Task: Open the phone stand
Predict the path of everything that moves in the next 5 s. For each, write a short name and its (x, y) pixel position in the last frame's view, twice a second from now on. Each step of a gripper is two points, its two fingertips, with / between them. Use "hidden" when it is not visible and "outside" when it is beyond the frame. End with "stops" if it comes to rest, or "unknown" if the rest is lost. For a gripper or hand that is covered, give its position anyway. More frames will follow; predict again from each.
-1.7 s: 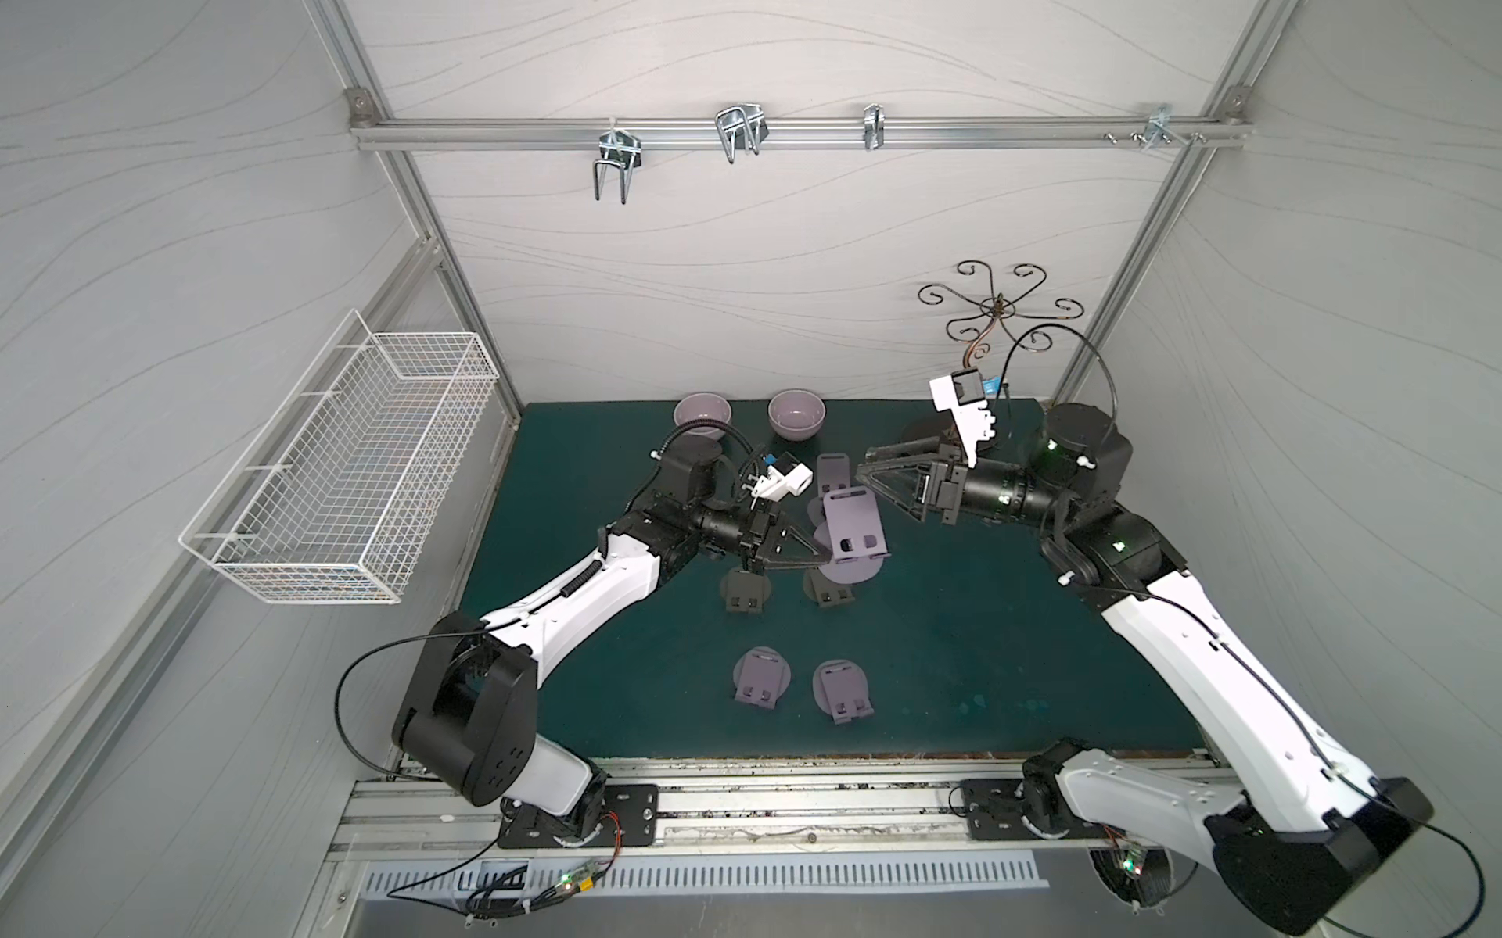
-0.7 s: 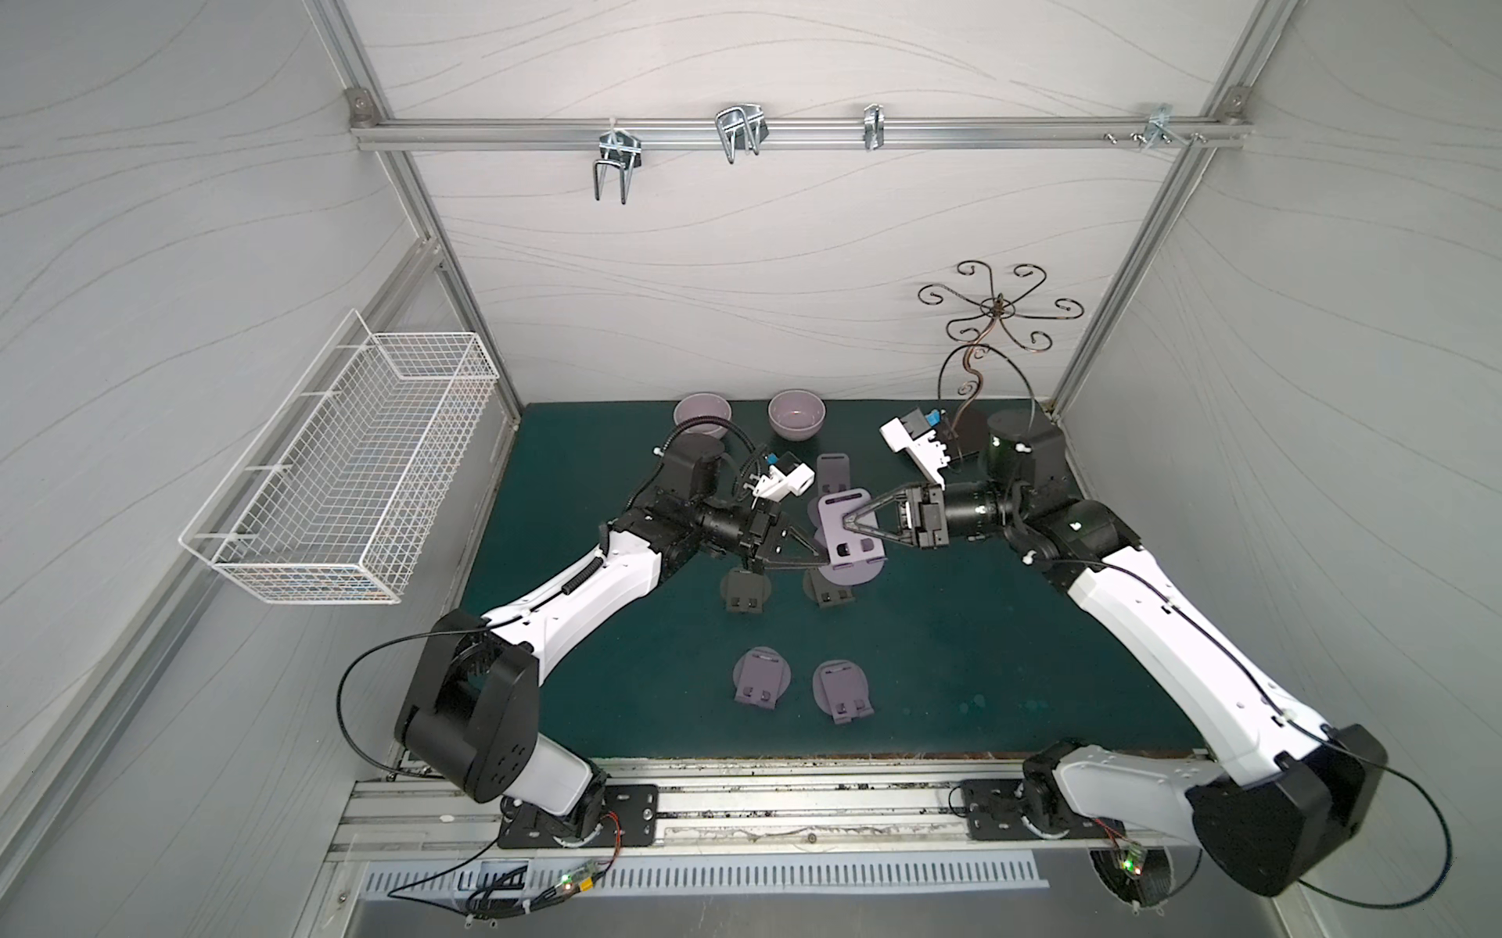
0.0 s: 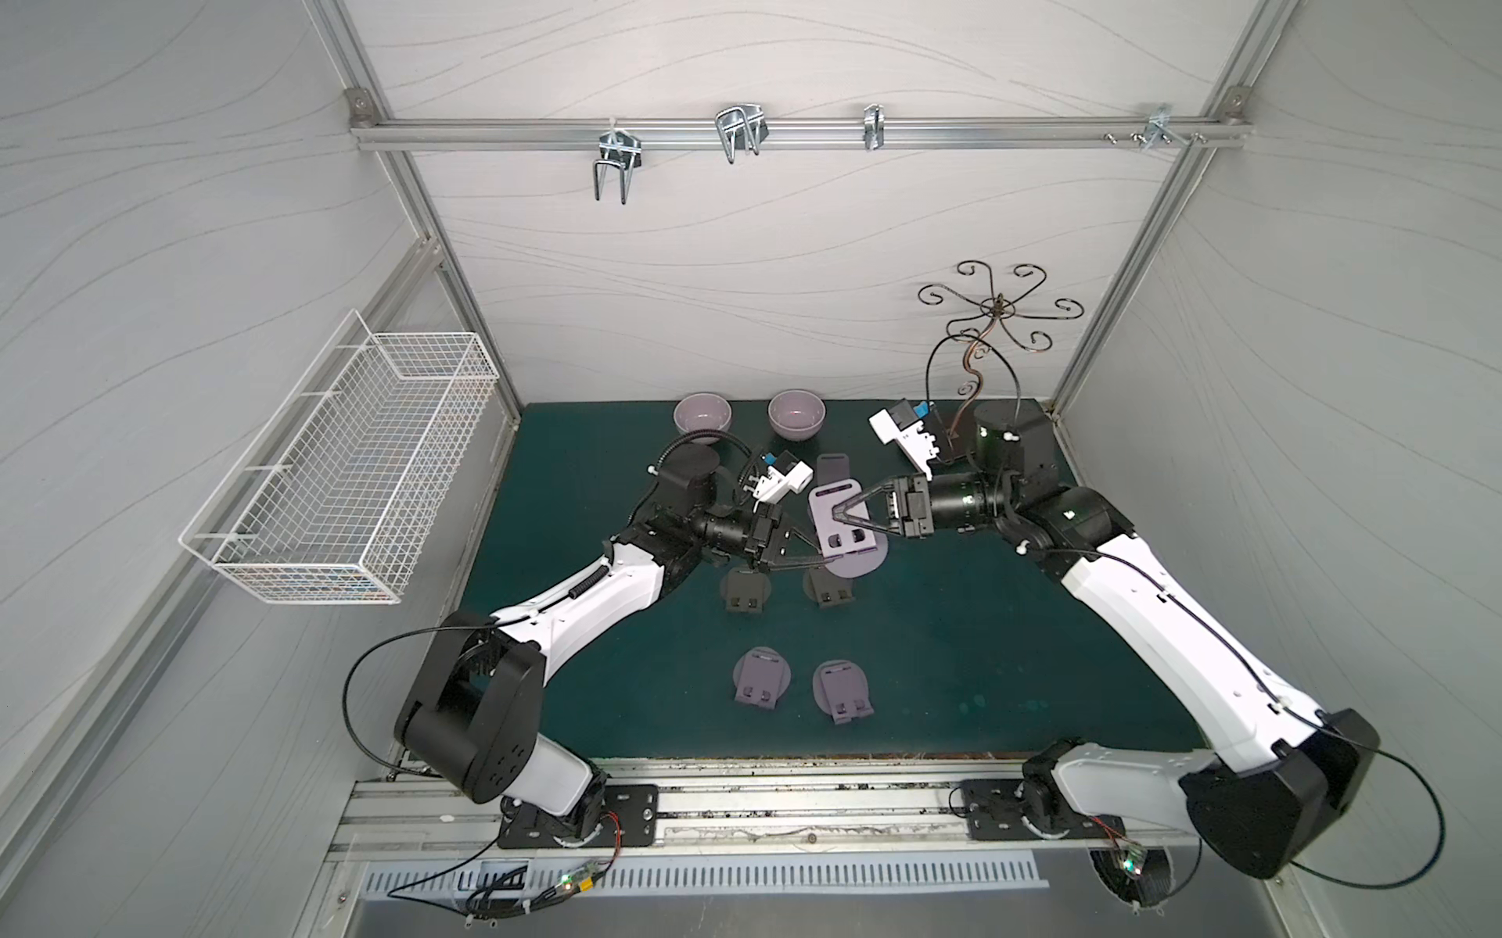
purple phone stand: (847, 528) (844, 525) (839, 515) (838, 502) (837, 502) (814, 494) (764, 492) (737, 496) (737, 497) (750, 499) (756, 499)
left gripper: (829, 556)/(829, 563) (832, 553)/(830, 560) (831, 546)/(829, 553) (827, 539)/(826, 546) (822, 539)/(820, 546) (756, 525)/(756, 541) (702, 523)/(702, 545) stops
right gripper: (833, 509)/(833, 516) (830, 503)/(830, 510) (829, 488)/(829, 495) (833, 471)/(835, 478) (838, 473)/(840, 480) (812, 466)/(815, 473) (758, 464)/(760, 471) (727, 469)/(729, 476) (726, 471)/(729, 480) stops

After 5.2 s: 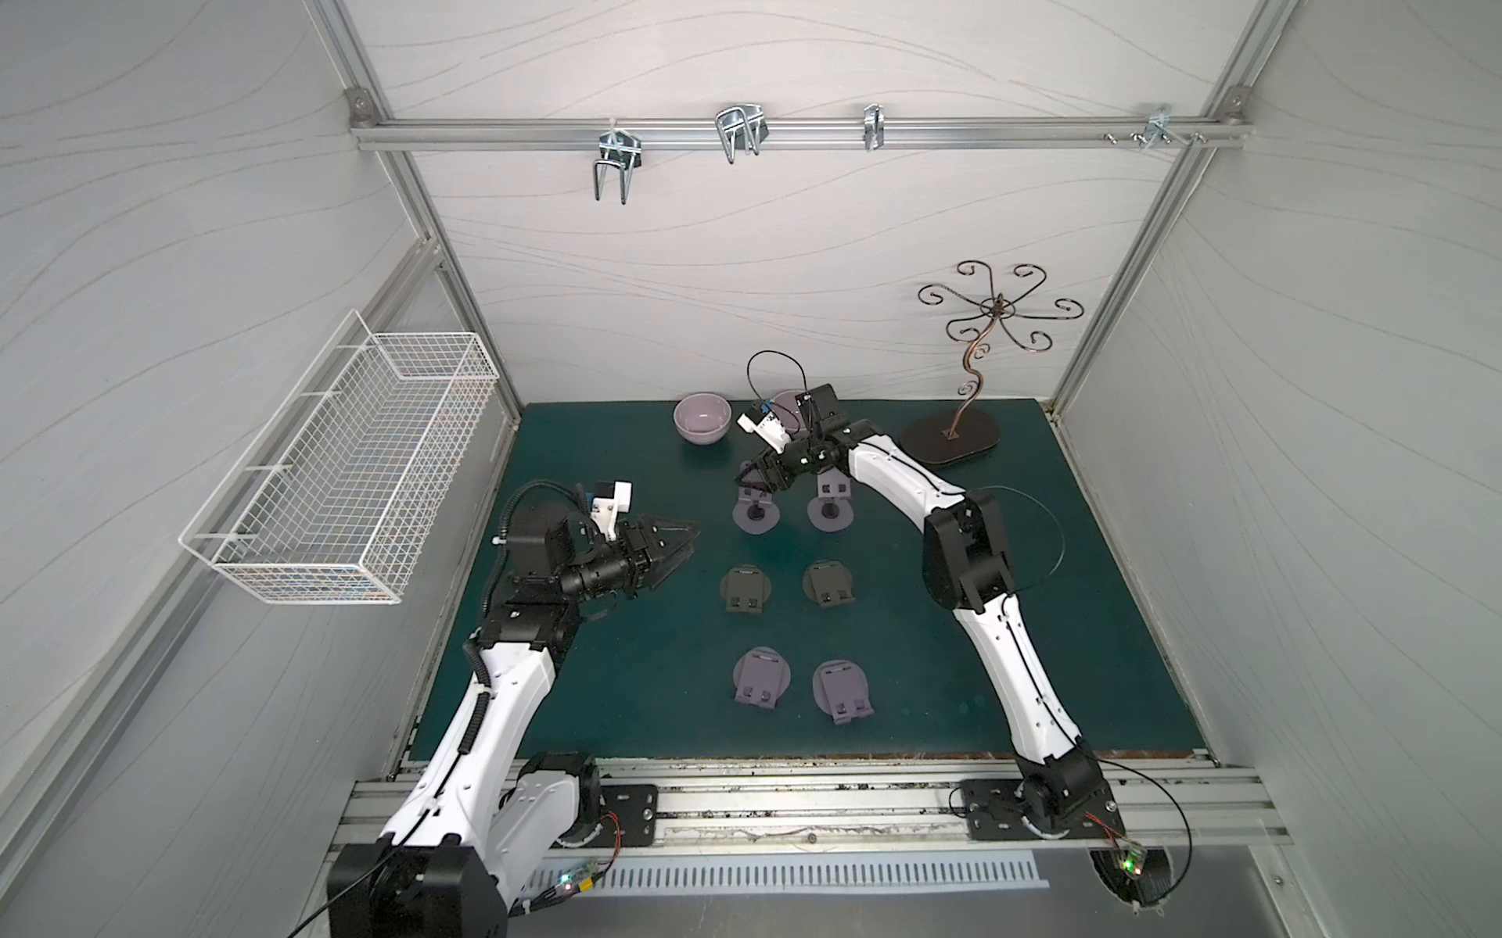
left gripper: (699, 528)/(695, 551) (706, 534)/(701, 555) (739, 550)/(735, 567) (744, 555)/(739, 570) (745, 561)/(740, 575) (746, 567)/(742, 579) (741, 577)/(739, 586) (737, 591)/(735, 598) stops
right gripper: (735, 476)/(742, 485) (763, 430)/(774, 442) (833, 524)/(843, 535) (838, 585)/(847, 596) (833, 580)/(843, 592) (829, 573)/(838, 584) (781, 575)/(790, 587) (745, 579)/(755, 590) (736, 574)/(748, 585) (732, 571)/(741, 579) (739, 566)/(746, 573)

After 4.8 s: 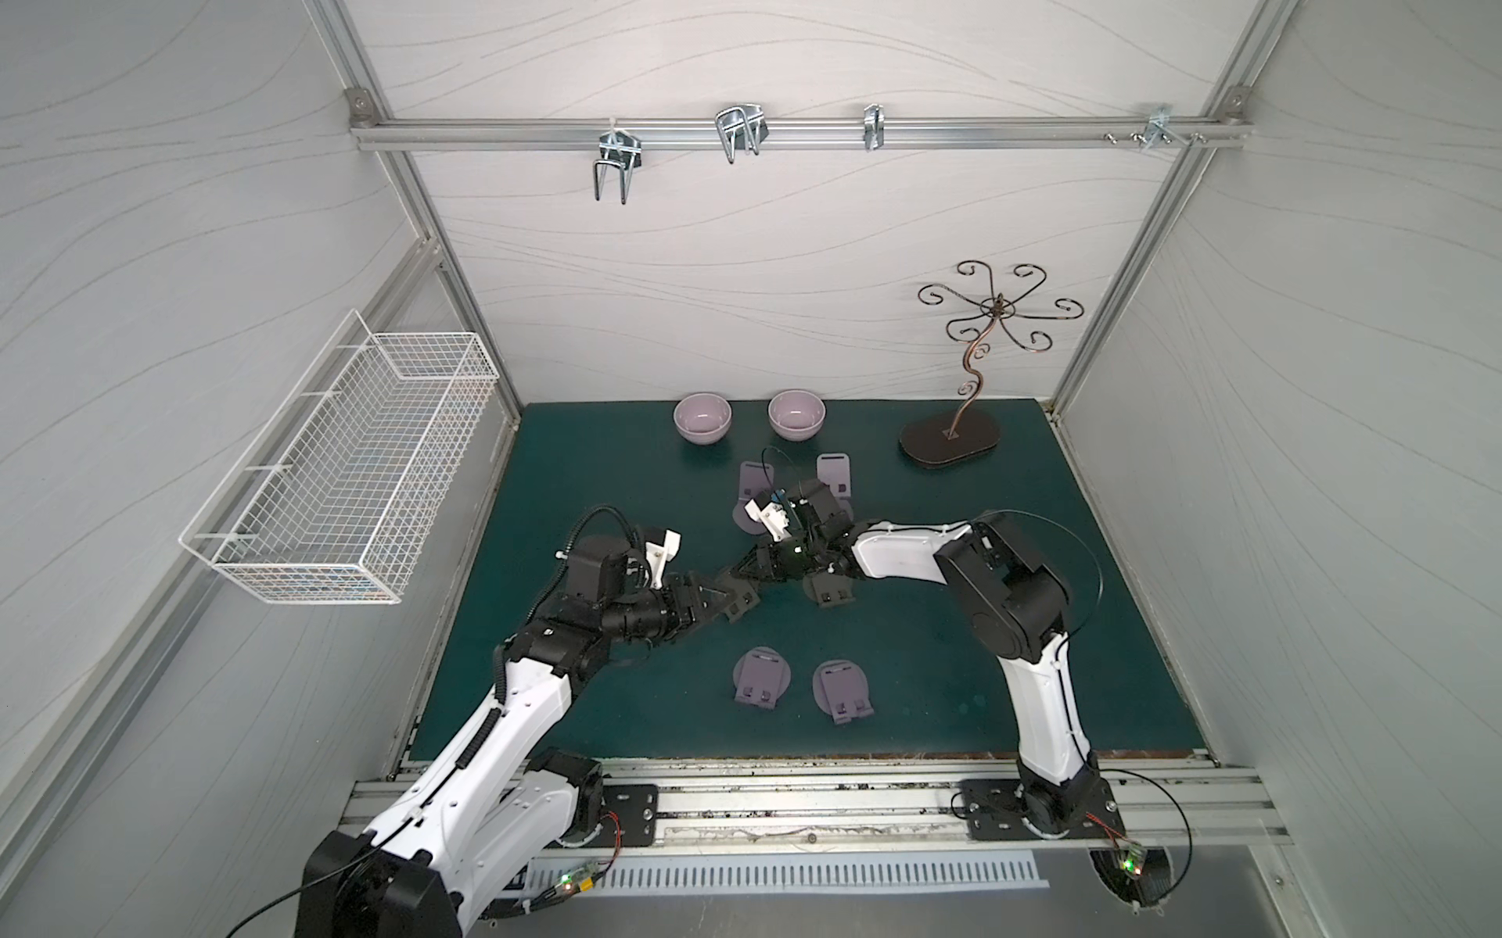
dark grey phone stand: (732, 596) (759, 585) (786, 574) (801, 567) (792, 567) (789, 573) (793, 582) (802, 596) stops
left gripper: (737, 591)/(735, 598) (741, 588)/(740, 597) (746, 586)/(745, 596) (755, 581)/(755, 593) (770, 578)/(770, 590) (771, 579)/(771, 592) (774, 587)/(773, 600) (780, 603)/(779, 613) (781, 604)/(780, 612) (780, 589)/(778, 599) (780, 574)/(775, 587)
right gripper: (730, 570)/(737, 577) (759, 559)/(765, 566) (788, 548)/(793, 555) (803, 540)/(808, 547) (794, 539)/(799, 546) (792, 546)/(797, 553) (795, 557)/(799, 564) (800, 570)/(802, 577) (804, 587)/(806, 594) (806, 611)/(807, 620) (809, 635)/(809, 646)

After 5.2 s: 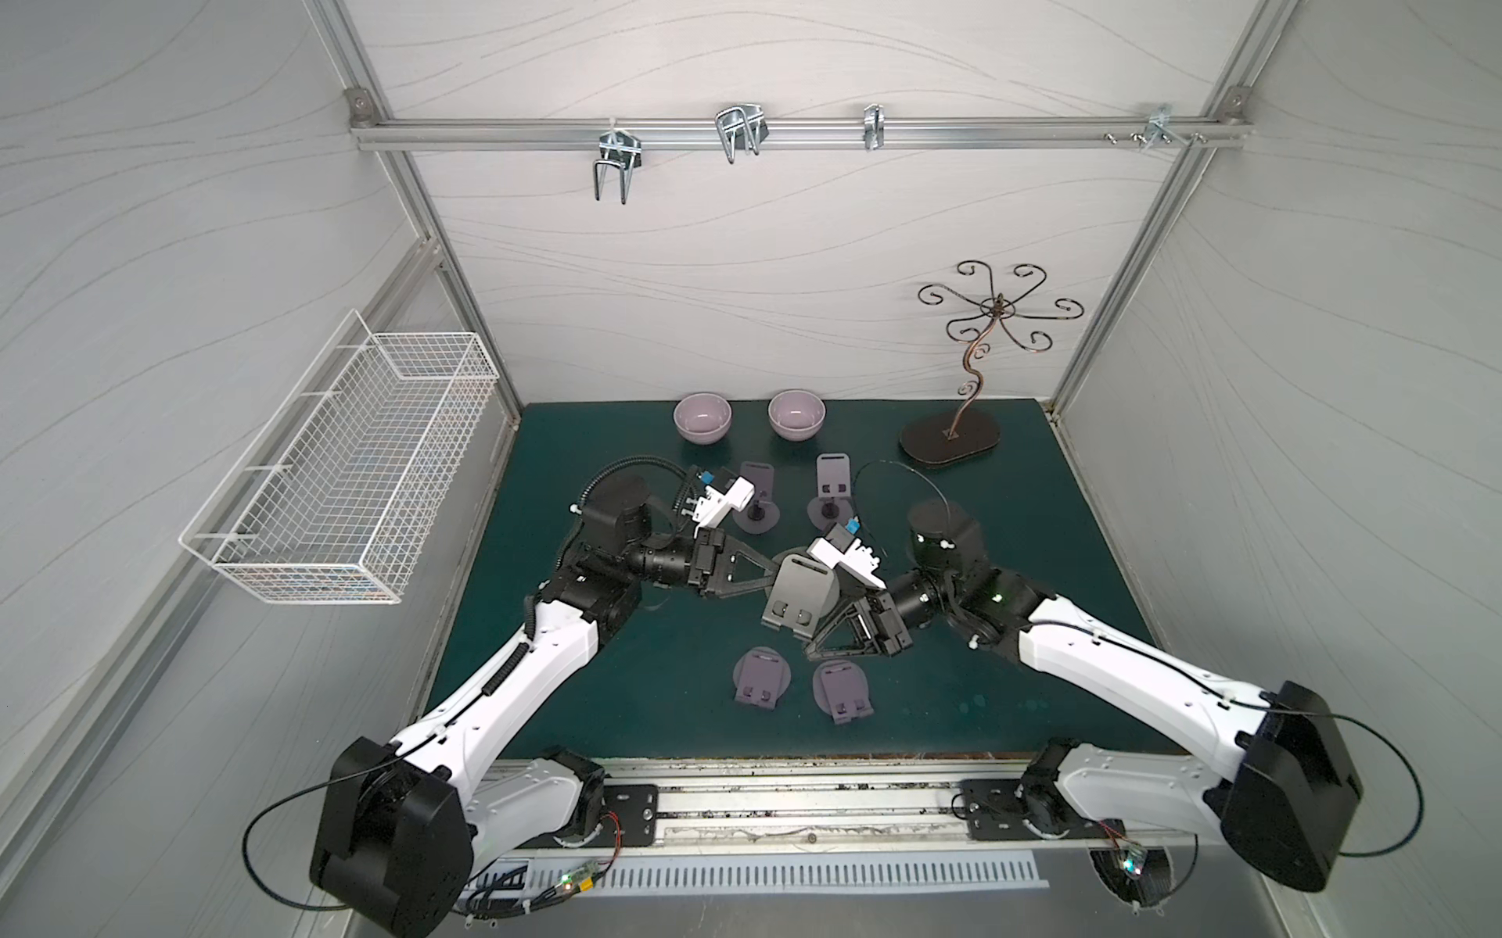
dark grey phone stand: (800, 593) (799, 593) (798, 593) (798, 592) (798, 593) (798, 599) (799, 598) (805, 585) (803, 578) (792, 567) (775, 564)
right gripper: (810, 645)/(810, 657) (815, 606)/(817, 619) (819, 567)/(823, 582) (825, 549)/(828, 567) (811, 563)/(811, 583) (808, 571)/(808, 582) (807, 567)/(807, 577) (805, 546)/(808, 555) (806, 529)/(809, 539) (799, 513)/(802, 522) (790, 518)/(794, 525)

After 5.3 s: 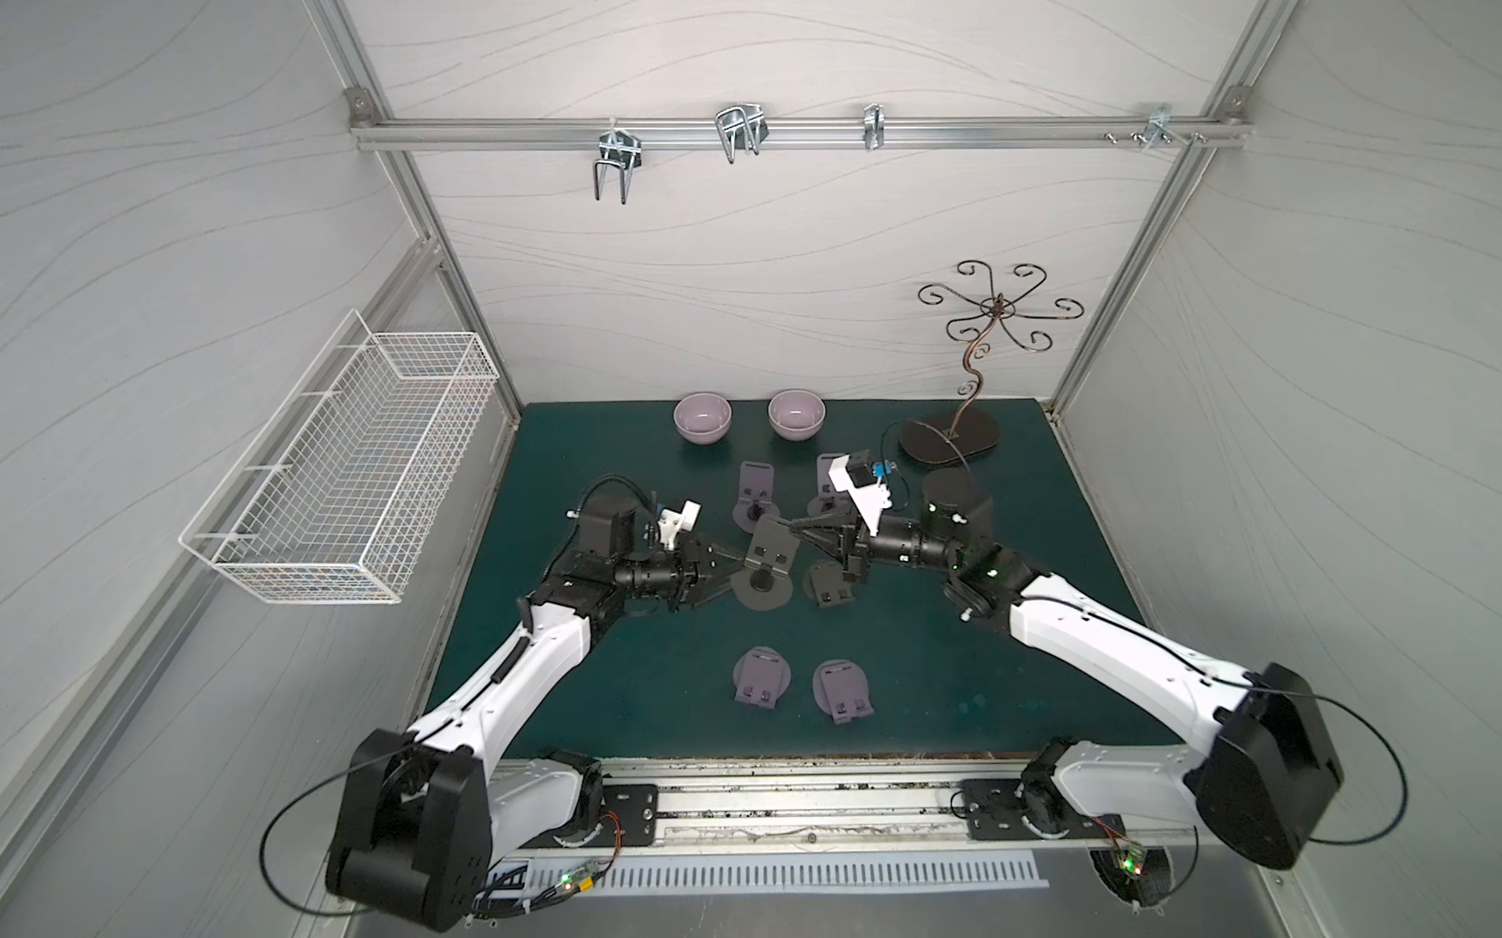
dark grey phone stand: (765, 563) (746, 575) (733, 550) stops
left gripper: (751, 558)/(744, 570) (688, 551)/(676, 575) (682, 549)/(674, 575) (682, 549)/(673, 575) (683, 549)/(673, 575) (685, 552)/(673, 578) (697, 558)/(685, 584) (711, 560)/(697, 584) stops
right gripper: (784, 521)/(789, 528) (742, 539)/(749, 546) (731, 515)/(736, 522) (729, 518)/(735, 527) (735, 537)/(744, 549) (766, 518)/(774, 531) (836, 532)/(845, 546) (833, 563)/(842, 572) (832, 567)/(842, 578) (827, 565)/(836, 574) (818, 565)/(824, 573)

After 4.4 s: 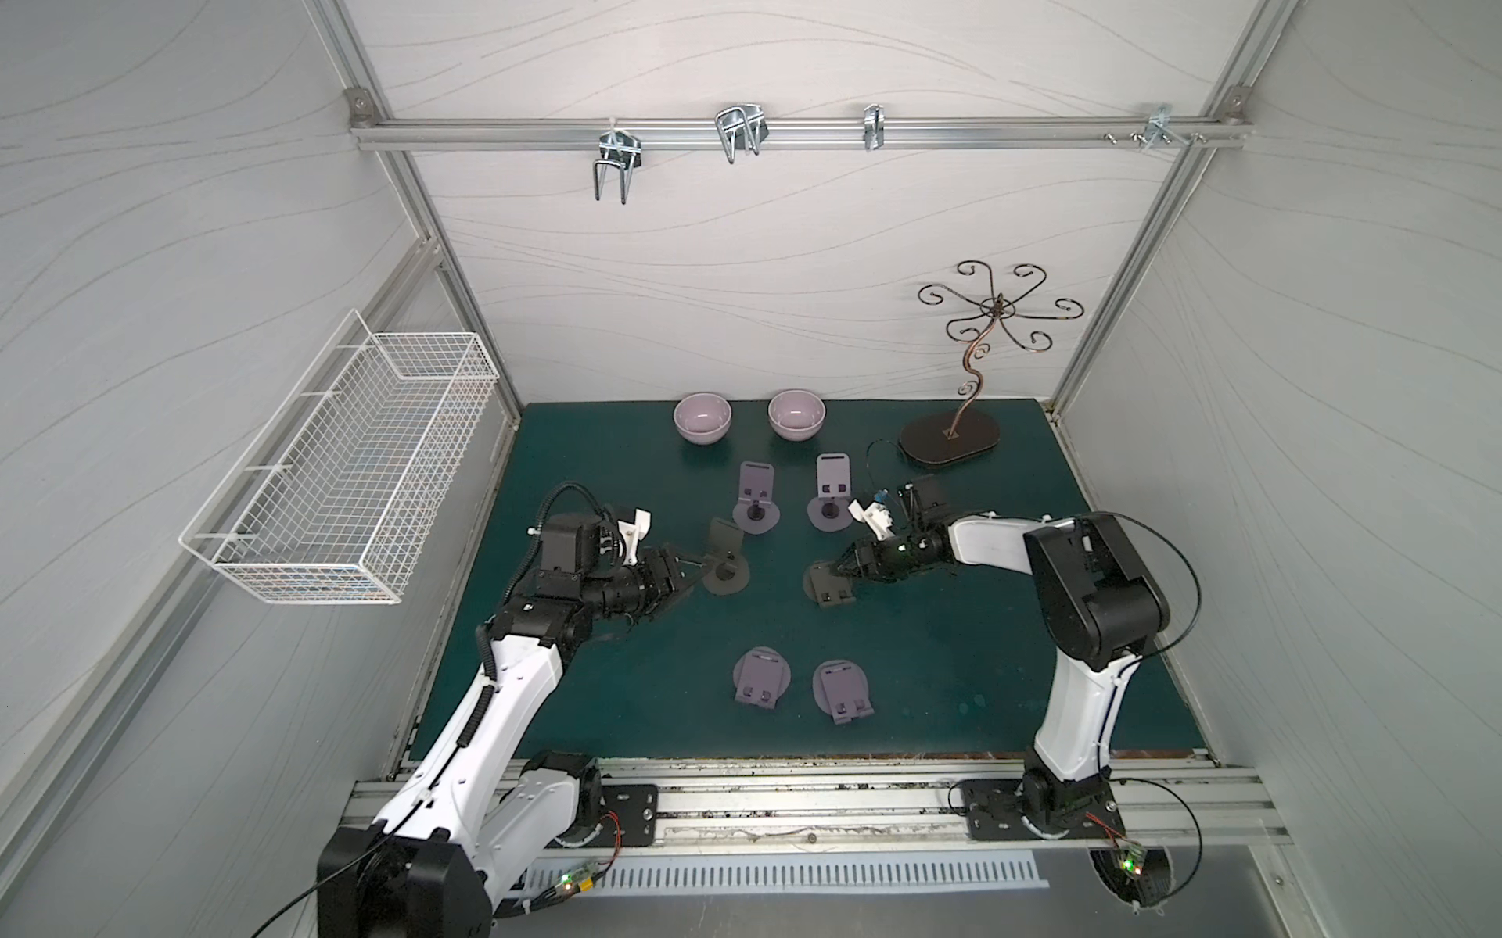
left gripper: (711, 560)/(697, 584) (711, 560)/(697, 584) (720, 565)/(708, 585) (745, 577)/(740, 590) (786, 576)/(785, 584) (805, 570)/(805, 577) (814, 566)/(814, 573) (811, 568)/(811, 577) (809, 571)/(809, 581) (805, 573)/(804, 585) (799, 568)/(796, 580)

